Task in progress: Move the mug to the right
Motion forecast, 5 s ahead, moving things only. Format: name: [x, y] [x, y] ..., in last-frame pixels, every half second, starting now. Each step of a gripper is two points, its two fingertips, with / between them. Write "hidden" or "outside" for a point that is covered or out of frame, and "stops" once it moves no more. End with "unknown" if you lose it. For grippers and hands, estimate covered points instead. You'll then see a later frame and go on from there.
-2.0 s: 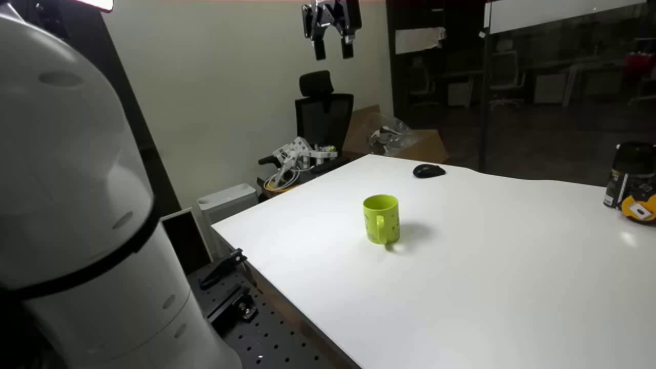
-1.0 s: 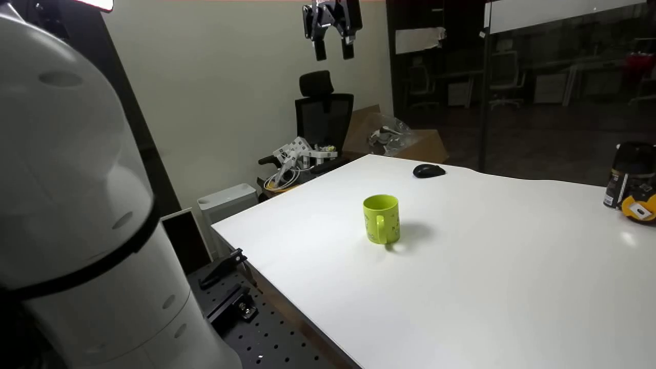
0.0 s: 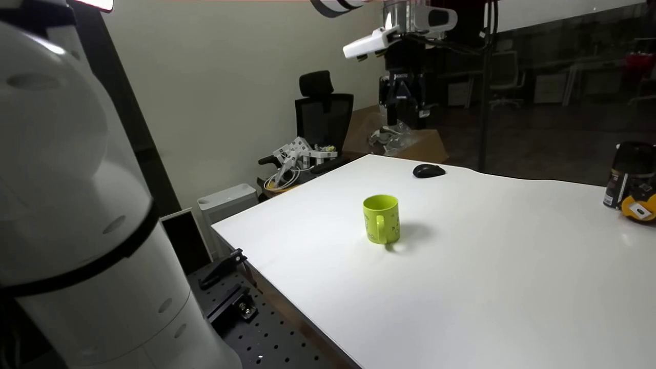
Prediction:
gripper: [420, 129]/[394, 125] [420, 153]/[392, 153] [411, 157]/[382, 157] [374, 180]/[344, 178] [372, 185]/[340, 182] [379, 193]/[344, 193] [381, 198]/[345, 198] [387, 204]/[352, 206] [387, 209]/[362, 211] [374, 210]/[366, 211] [370, 209]/[366, 209]

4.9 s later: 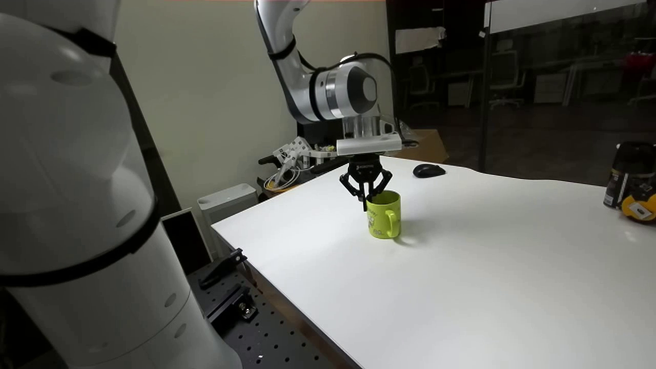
green mug: [383, 215] [379, 215] [374, 215] [373, 215] [373, 215] [373, 215] [373, 215] [373, 215] [373, 215] [372, 215] [398, 218]
gripper: [370, 209]/[367, 209] [365, 206]/[349, 207] [357, 197]/[355, 197] [361, 196]/[361, 196] [365, 191]/[358, 192] [369, 189]/[344, 191] [370, 192]/[336, 193] [369, 205]/[336, 205] [364, 211]/[348, 211] [361, 211]/[353, 211] [381, 204]/[378, 204]

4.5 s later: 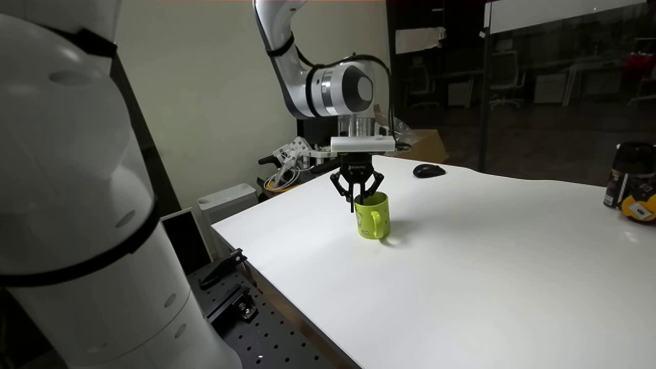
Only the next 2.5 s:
green mug: [372, 215] [400, 218] [428, 221] [446, 224] stops
gripper: [361, 211]/[353, 211] [384, 203]/[380, 203] [424, 207]/[420, 207] [431, 212]/[422, 210] [439, 201]/[411, 194] [434, 174]/[398, 170]

